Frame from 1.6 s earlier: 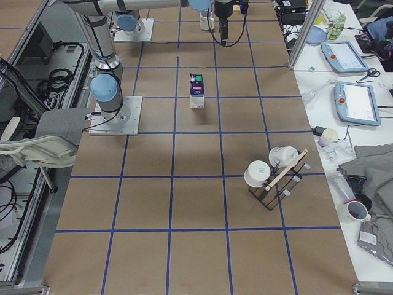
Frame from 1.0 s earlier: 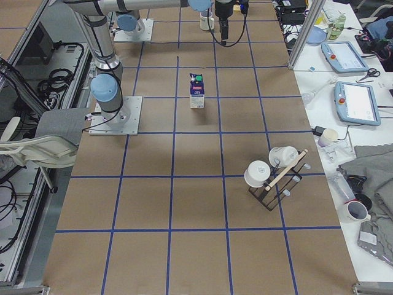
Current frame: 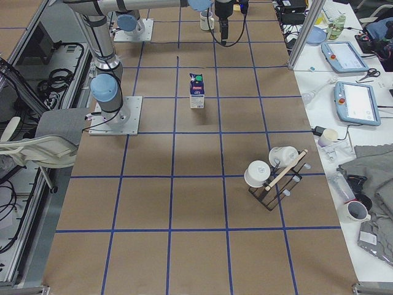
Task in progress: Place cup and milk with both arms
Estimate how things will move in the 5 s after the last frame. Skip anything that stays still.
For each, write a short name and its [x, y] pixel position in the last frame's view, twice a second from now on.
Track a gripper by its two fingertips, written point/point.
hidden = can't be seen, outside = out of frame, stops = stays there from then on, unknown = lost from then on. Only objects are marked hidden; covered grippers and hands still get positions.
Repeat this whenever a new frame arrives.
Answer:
white mug: [207, 22] [207, 22] [207, 22] [207, 22] [207, 22] [207, 22] [209, 21] [212, 19] [214, 22] [214, 39] [216, 49]
robot's left gripper: outside outside outside outside [211, 1]/[211, 8] [210, 8]/[210, 14] [209, 15]/[209, 19] [211, 14]/[211, 14] [215, 15]/[215, 16] [214, 33]/[214, 33] [215, 46]/[215, 46]

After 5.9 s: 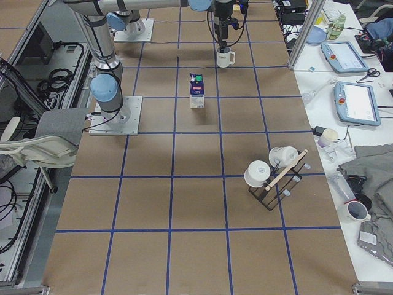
blue and white milk carton: [196, 92] [196, 92] [196, 92] [196, 92] [196, 92] [196, 92] [196, 92] [206, 88] [219, 82] [232, 76] [232, 71]
robot's left gripper: [223, 52]/[223, 53] [227, 44]/[229, 48] [226, 10]/[227, 18] outside outside stops
robot's right gripper: [223, 33]/[224, 45] [223, 33]/[224, 45] [221, 36]/[222, 47] [214, 48]/[217, 60] [207, 63]/[209, 75] [199, 71]/[199, 83] [197, 76]/[197, 86] [197, 80]/[197, 85] [211, 75]/[212, 80] [233, 62]/[233, 68] [233, 55]/[232, 60]

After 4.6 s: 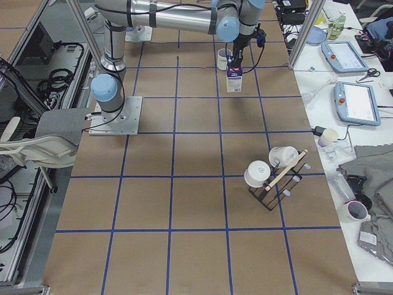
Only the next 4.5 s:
blue and white milk carton: [234, 76] [232, 71] [229, 66] [228, 65] stops
robot's right gripper: [234, 61]/[234, 66] [232, 55]/[232, 59] [229, 53]/[229, 57] [227, 52]/[227, 57] [226, 51]/[226, 59] [226, 42]/[226, 53] [216, 28]/[217, 39] [209, 26]/[210, 37] [217, 25]/[218, 37] [219, 25]/[221, 37]

